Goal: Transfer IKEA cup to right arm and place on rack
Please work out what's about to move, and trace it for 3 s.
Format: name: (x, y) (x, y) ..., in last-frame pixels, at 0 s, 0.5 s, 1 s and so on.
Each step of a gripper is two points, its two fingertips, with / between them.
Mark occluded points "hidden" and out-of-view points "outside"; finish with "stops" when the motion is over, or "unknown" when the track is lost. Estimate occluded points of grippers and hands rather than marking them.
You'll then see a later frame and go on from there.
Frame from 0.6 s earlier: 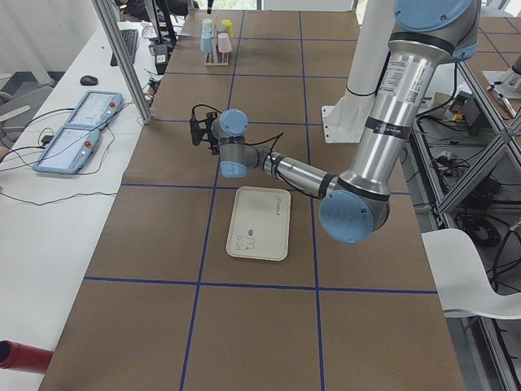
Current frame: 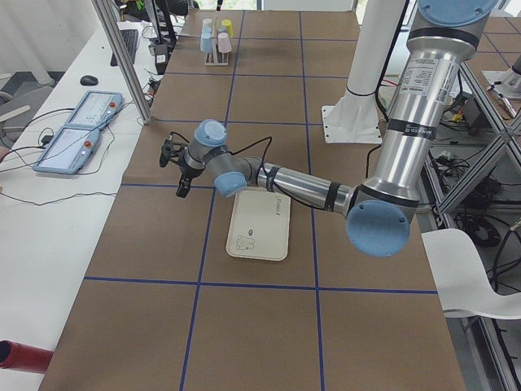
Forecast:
robot's left gripper: (179, 192)/(185, 171) (180, 242)/(192, 221) (192, 262)/(204, 236) (199, 270)/(211, 244) (200, 266)/(212, 240) (206, 269)/(218, 242) (207, 269)/(219, 242)
robot's right gripper: (220, 13)/(220, 6) (233, 12)/(234, 6) (243, 13)/(244, 8) (247, 14)/(248, 8) stops

